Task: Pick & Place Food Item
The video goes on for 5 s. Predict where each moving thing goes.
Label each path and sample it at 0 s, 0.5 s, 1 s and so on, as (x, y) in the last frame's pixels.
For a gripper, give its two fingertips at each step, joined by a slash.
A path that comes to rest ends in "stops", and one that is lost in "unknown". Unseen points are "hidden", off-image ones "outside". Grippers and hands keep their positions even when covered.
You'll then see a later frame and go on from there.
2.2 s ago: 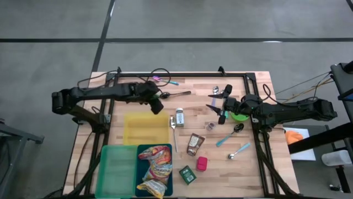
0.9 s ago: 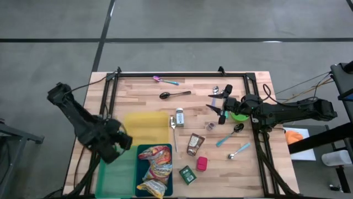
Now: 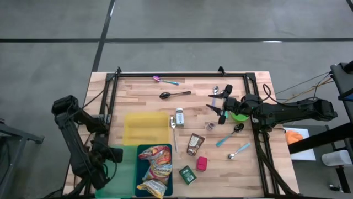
robot's left gripper: (105, 150)/(113, 150) (105, 152)/(113, 152) (107, 151)/(114, 151) (106, 153)/(115, 152) (103, 153)/(116, 152) (102, 152)/(116, 152) (105, 147)/(118, 148) (116, 131)/(129, 134) (136, 118)/(147, 124) (147, 109)/(156, 116) (153, 106)/(161, 113)

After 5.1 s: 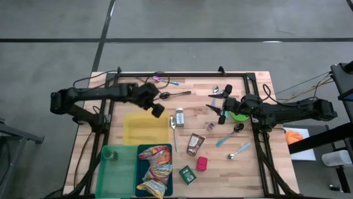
robot's left gripper: (155, 105)/(163, 111) (165, 101)/(173, 106) (177, 101)/(187, 103) (178, 104)/(186, 107) (176, 107)/(186, 109) (174, 113)/(185, 111) (174, 114)/(185, 111) (173, 117)/(184, 114) stops

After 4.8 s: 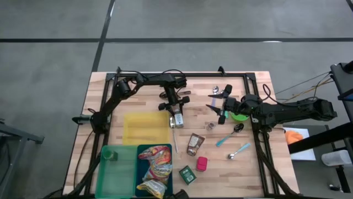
white-capped spice bottle: (179, 118) (178, 117) (179, 108) (180, 102) hidden hidden (156, 122) (143, 139) (131, 155) (119, 167) (113, 166)
robot's left gripper: (175, 117)/(181, 116) (175, 116)/(181, 115) (177, 106)/(183, 106) (178, 95)/(183, 97) (179, 94)/(184, 98) (168, 102)/(174, 108) (152, 117)/(158, 123) (142, 136)/(149, 141) (129, 151)/(135, 156) (116, 164)/(122, 167) (110, 164)/(116, 169)

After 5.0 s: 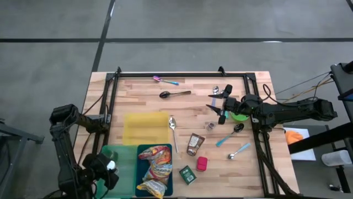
robot's left gripper: (110, 164)/(116, 169) (114, 162)/(119, 166) (116, 161)/(121, 166) (114, 162)/(122, 169) (113, 167)/(121, 174) (111, 169)/(119, 176) (113, 166)/(122, 171) (122, 157)/(132, 161) (137, 137)/(145, 145) (149, 127)/(157, 135) (156, 127)/(163, 136)

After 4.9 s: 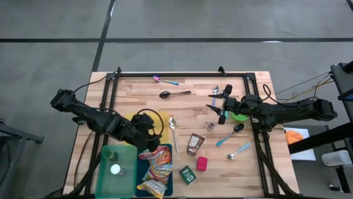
robot's left gripper: (155, 127)/(162, 135) (164, 132)/(172, 140) (177, 148)/(187, 153) (189, 160)/(199, 165) (194, 162)/(204, 166) (195, 160)/(205, 165) (197, 157)/(207, 160) (194, 156)/(205, 159) (197, 163)/(208, 167) (199, 162)/(209, 166) (200, 161)/(210, 167)

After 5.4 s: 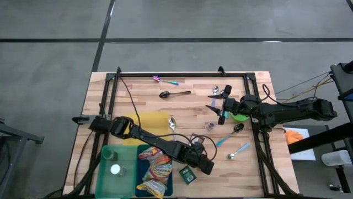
robot's left gripper: (200, 161)/(209, 166) (201, 161)/(208, 166) (199, 161)/(206, 165) (192, 159)/(200, 164) (192, 159)/(200, 163) (191, 158)/(201, 164) (192, 157)/(203, 163) (191, 157)/(201, 164) (190, 158)/(200, 165) (192, 159)/(199, 164) (193, 159)/(200, 164)

